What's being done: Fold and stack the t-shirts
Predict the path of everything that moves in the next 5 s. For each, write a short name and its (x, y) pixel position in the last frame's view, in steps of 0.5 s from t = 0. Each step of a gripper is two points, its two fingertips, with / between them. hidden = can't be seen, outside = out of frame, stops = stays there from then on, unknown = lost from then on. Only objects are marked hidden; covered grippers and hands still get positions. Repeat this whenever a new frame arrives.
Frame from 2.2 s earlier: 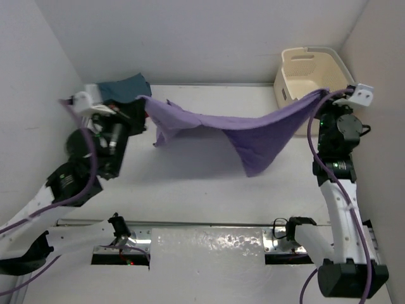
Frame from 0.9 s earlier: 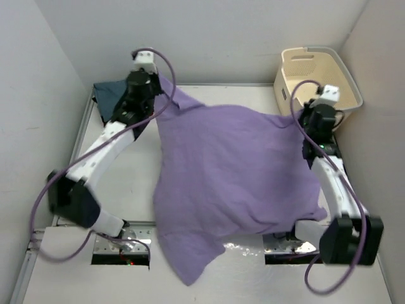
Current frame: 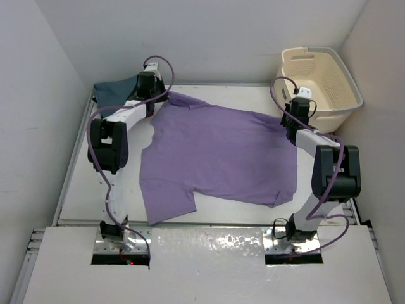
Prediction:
purple t-shirt: (214, 158) (214, 161) (213, 166) (213, 167) (213, 167) (213, 167) (213, 164) stops
robot's left gripper: (168, 92)/(168, 92) (161, 104)/(161, 104) (150, 122)/(150, 122) (147, 136)/(147, 136) (137, 169)/(154, 161) (163, 127)/(181, 121) (168, 125)/(185, 119) (165, 124)/(182, 118) (146, 156)/(165, 147) (147, 219)/(166, 209) (162, 218)/(162, 218)
robot's right gripper: (288, 116)/(288, 116) (292, 124)/(292, 124) (296, 131)/(296, 131) (296, 138)/(296, 138) (286, 156)/(298, 160) (275, 142)/(294, 149) (268, 134)/(286, 140) (266, 137)/(285, 141) (254, 143)/(275, 143) (263, 144)/(285, 147) (271, 151)/(293, 157)

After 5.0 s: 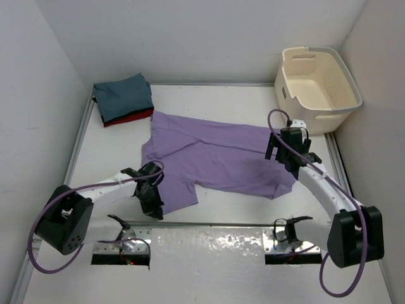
purple t-shirt: (213, 161) (213, 161) (213, 161) (213, 161) (213, 161) (213, 161) (213, 161) (215, 159) (217, 154) (218, 147) (218, 143)
robot's left gripper: (162, 218)/(162, 218) (164, 213)/(164, 213) (165, 212)/(165, 212) (165, 211)/(165, 211) (169, 197)/(169, 197) (167, 193)/(169, 193) (150, 215)/(159, 213) (160, 212)/(160, 212) (175, 162)/(175, 162) (164, 128)/(164, 128) (165, 113)/(165, 113)
robot's right gripper: (271, 151)/(293, 157) (274, 180)/(295, 186) (284, 196)/(302, 203) (282, 196)/(294, 202) (283, 196)/(283, 196) (283, 195)/(283, 195) (282, 195)/(282, 195) (282, 195)/(282, 195) (284, 179)/(284, 179) (289, 164)/(289, 164) (289, 155)/(289, 155)

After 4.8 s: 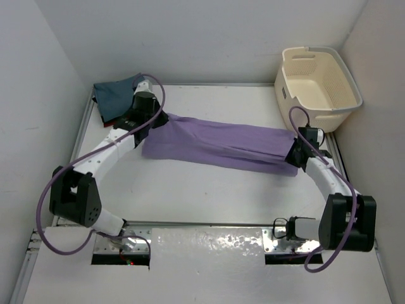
purple t-shirt: (218, 144) (218, 143) (218, 143) (218, 143) (218, 143) (222, 153) stops
robot's left gripper: (165, 115)/(165, 115) (164, 111)/(164, 111) (151, 120)/(168, 112) (164, 128)/(181, 120) (182, 113)/(197, 106) (223, 100)/(234, 96) (227, 95)/(237, 89) (213, 77)/(231, 73) (194, 166)/(213, 164) (196, 213)/(211, 217) (207, 226)/(211, 227)
robot's right gripper: (290, 159)/(290, 159) (288, 147)/(292, 149) (279, 137)/(297, 147) (262, 143)/(280, 150) (255, 154)/(273, 160) (211, 215)/(224, 206) (208, 211)/(221, 201) (234, 187)/(253, 182) (244, 214)/(262, 209) (245, 219)/(263, 216) (244, 216)/(259, 214)

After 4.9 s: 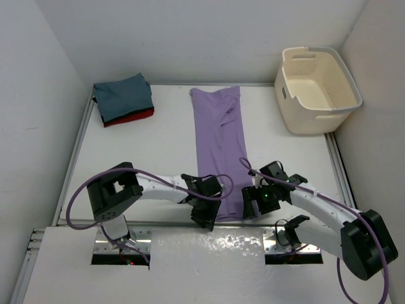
purple t-shirt: (222, 155) (222, 154) (221, 146) (220, 135) (220, 129) (220, 128) stops
robot's left gripper: (206, 226)/(211, 228) (206, 223)/(206, 223) (207, 199)/(207, 199) (205, 154)/(205, 154) (201, 133)/(201, 133) (205, 126)/(205, 126) (201, 127)/(201, 127) (192, 118)/(210, 118) (181, 132)/(200, 130) (180, 155)/(198, 152) (187, 158)/(205, 157)
robot's right gripper: (243, 216)/(259, 214) (248, 215)/(254, 215) (248, 198)/(248, 198) (246, 155)/(246, 155) (242, 134)/(242, 134) (242, 130)/(242, 130) (240, 130)/(240, 130) (232, 115)/(245, 116) (225, 132)/(243, 132) (210, 118)/(226, 120) (228, 124)/(246, 126)

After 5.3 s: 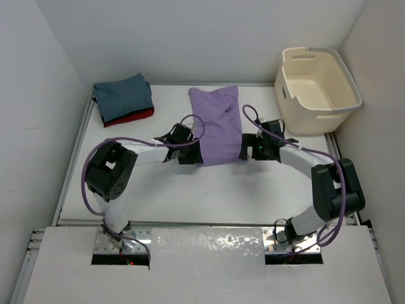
purple t-shirt: (218, 126) (219, 128) (222, 132) (228, 137) (227, 128) (226, 125) (224, 123) stops
robot's left gripper: (196, 163)/(203, 162) (201, 163)/(201, 163) (202, 170)/(202, 170) (211, 156)/(211, 156) (211, 118)/(211, 118) (204, 111)/(204, 111) (203, 103)/(203, 103) (202, 104)/(205, 104) (194, 93)/(211, 91) (209, 108)/(222, 105) (208, 105)/(221, 102)
robot's right gripper: (240, 155)/(258, 157) (240, 157)/(249, 159) (245, 166)/(245, 166) (252, 158)/(252, 158) (255, 122)/(255, 122) (247, 108)/(247, 108) (244, 102)/(244, 102) (242, 104)/(244, 104) (234, 95)/(250, 99) (222, 101)/(235, 107) (223, 95)/(236, 102)

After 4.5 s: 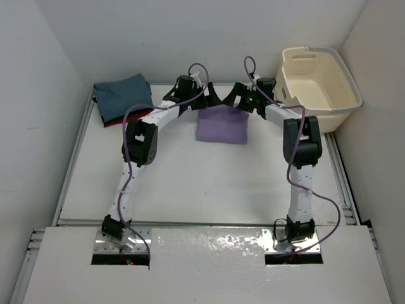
purple t-shirt: (223, 122) (222, 121) (222, 121) (222, 121) (222, 121) (222, 121) (222, 121) (222, 121) (220, 120) (197, 111) (175, 99)
robot's left gripper: (208, 104)/(222, 102) (209, 105)/(222, 103) (206, 98)/(219, 96) (210, 118)/(223, 118) (205, 136)/(219, 135) (199, 109)/(216, 109) (194, 118)/(211, 118) (199, 119)/(209, 119) (206, 118)/(207, 118) (183, 97)/(184, 97) (161, 85)/(162, 85)
robot's right gripper: (223, 100)/(236, 106) (223, 95)/(235, 101) (230, 83)/(244, 88) (223, 109)/(235, 113) (226, 127)/(238, 133) (234, 120)/(250, 123) (238, 127)/(255, 130) (240, 128)/(257, 131) (243, 131)/(261, 133) stops

